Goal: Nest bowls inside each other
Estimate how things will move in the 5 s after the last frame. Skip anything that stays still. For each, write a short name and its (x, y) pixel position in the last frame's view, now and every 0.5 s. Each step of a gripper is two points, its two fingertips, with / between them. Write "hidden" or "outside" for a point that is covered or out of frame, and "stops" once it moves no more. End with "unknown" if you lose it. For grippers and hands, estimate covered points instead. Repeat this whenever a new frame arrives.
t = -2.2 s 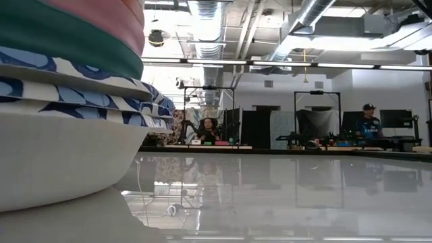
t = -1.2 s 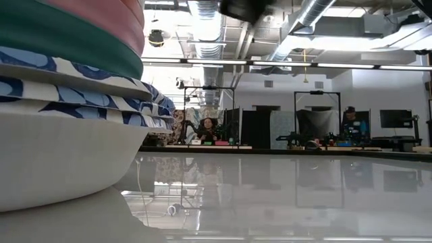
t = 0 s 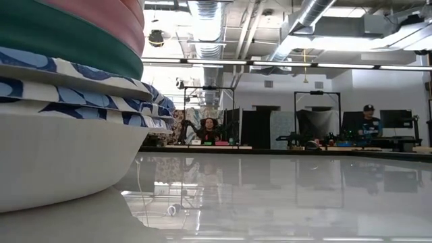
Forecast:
robot's right gripper: outside outside outside outside outside outside outside/(137, 8) outside outside outside outside

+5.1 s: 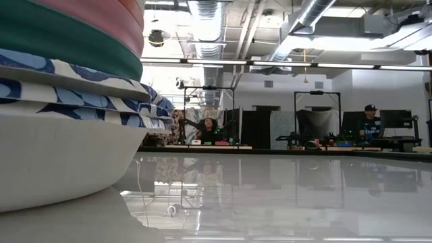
robot's left gripper: outside outside outside (108, 23)/outside (110, 58)/(106, 40) (109, 65)/(106, 45) (106, 52)/(96, 33) (97, 23)/outside (96, 52)/(77, 33) stops
robot's right gripper: outside outside outside (365, 6)/(354, 20) (357, 48)/(347, 59) (353, 49)/(343, 58) (353, 58)/(343, 66) (354, 64)/(344, 71) stops

